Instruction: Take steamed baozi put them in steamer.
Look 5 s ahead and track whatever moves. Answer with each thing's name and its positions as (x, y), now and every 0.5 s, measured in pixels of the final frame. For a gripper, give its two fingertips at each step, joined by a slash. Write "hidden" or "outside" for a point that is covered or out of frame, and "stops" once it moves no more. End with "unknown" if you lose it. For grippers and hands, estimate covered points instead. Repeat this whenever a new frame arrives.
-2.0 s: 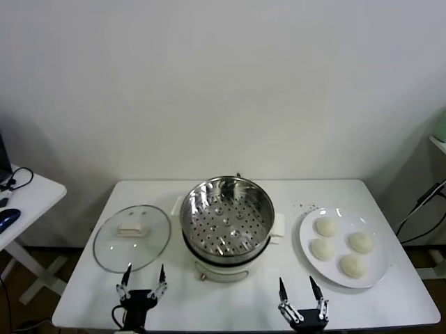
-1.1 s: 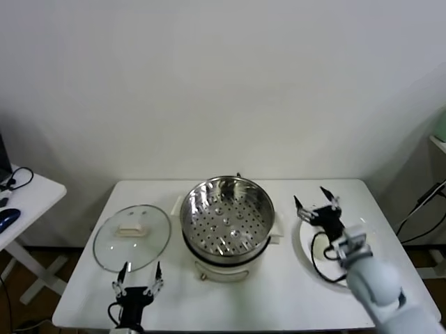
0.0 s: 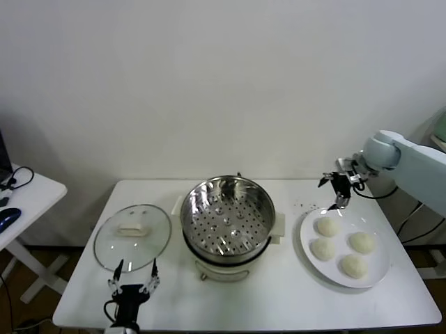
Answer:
white steamed baozi: (327, 226) (326, 226) (325, 226) (323, 224) (304, 216) (274, 203) (243, 190) (236, 198) (233, 202) (232, 201) (230, 199)
robot's right gripper: (320, 189)/(329, 213) (329, 204)/(339, 226) (325, 215)/(332, 236) (322, 220)/(327, 234) (318, 206)/(325, 219) (274, 156)/(289, 168) (231, 180)/(249, 185) (226, 200)/(245, 201) (224, 201)/(242, 203) (221, 201)/(242, 203) (228, 189)/(254, 196)

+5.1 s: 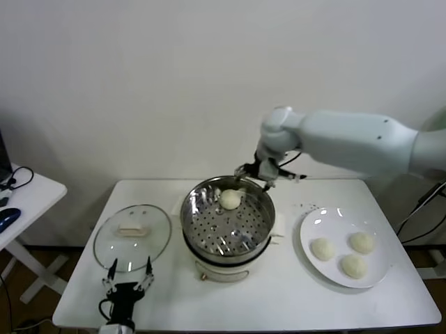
white steamed baozi: (322, 248) (322, 248) (322, 248) (321, 249) (320, 248) (315, 228) (308, 204) (272, 195) (223, 198) (212, 211) (207, 215)
robot's right gripper: (238, 184)/(264, 192) (314, 190)/(335, 212) (326, 220)/(338, 246) (321, 235)/(330, 260) (320, 238)/(327, 260) (320, 239)/(326, 257) (315, 211)/(322, 230) (267, 172)/(275, 192) (221, 192)/(229, 211) (209, 204)/(216, 222) (203, 203)/(211, 226)

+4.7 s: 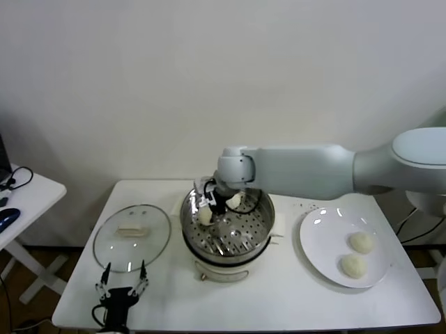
white steamed baozi: (353, 265) (353, 265) (353, 265) (353, 265) (353, 265) (352, 263) (350, 262) (333, 215) (286, 205) (242, 209) (235, 224)
robot's right gripper: (206, 206)/(212, 223) (203, 200)/(212, 225) (270, 182)/(281, 206) (336, 220)/(348, 246) (346, 244)/(356, 271) (351, 254)/(360, 281) (350, 257)/(357, 278) (332, 218)/(341, 238) (273, 167)/(291, 184) (229, 206)/(252, 212) (219, 236)/(241, 238)

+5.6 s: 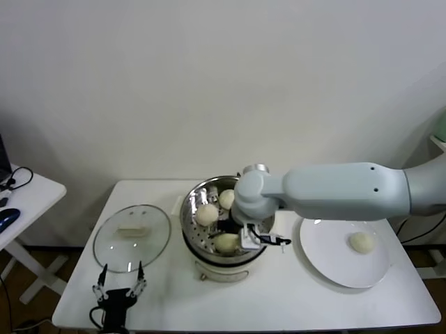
white steamed baozi: (361, 242) (361, 242) (361, 242) (361, 242) (360, 242) (358, 241) (357, 240) (350, 228) (320, 198) (277, 184) (255, 203)
robot's right gripper: (211, 238)/(239, 241) (234, 217)/(263, 226) (305, 198)/(326, 221) (349, 215)/(362, 240) (362, 227)/(373, 251) (357, 230)/(367, 253) (355, 232)/(363, 250) (354, 228)/(361, 244) (326, 189)/(335, 206) (272, 172)/(282, 190) (251, 194)/(263, 211)

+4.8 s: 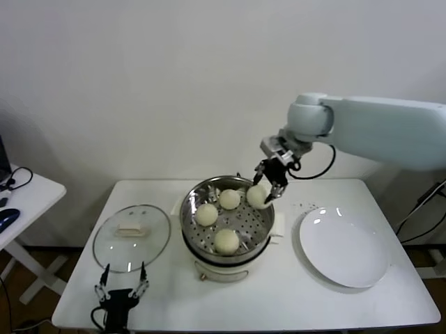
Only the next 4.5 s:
white steamed baozi: (258, 196) (251, 209) (247, 215) stops
robot's right gripper: (256, 186)/(267, 203) (247, 203)/(258, 219) (242, 205)/(254, 222) (240, 189)/(253, 213) (237, 131)/(231, 158) (272, 122)/(251, 142) (320, 180)/(294, 186) (333, 243)/(306, 244) (327, 266)/(300, 267) unknown

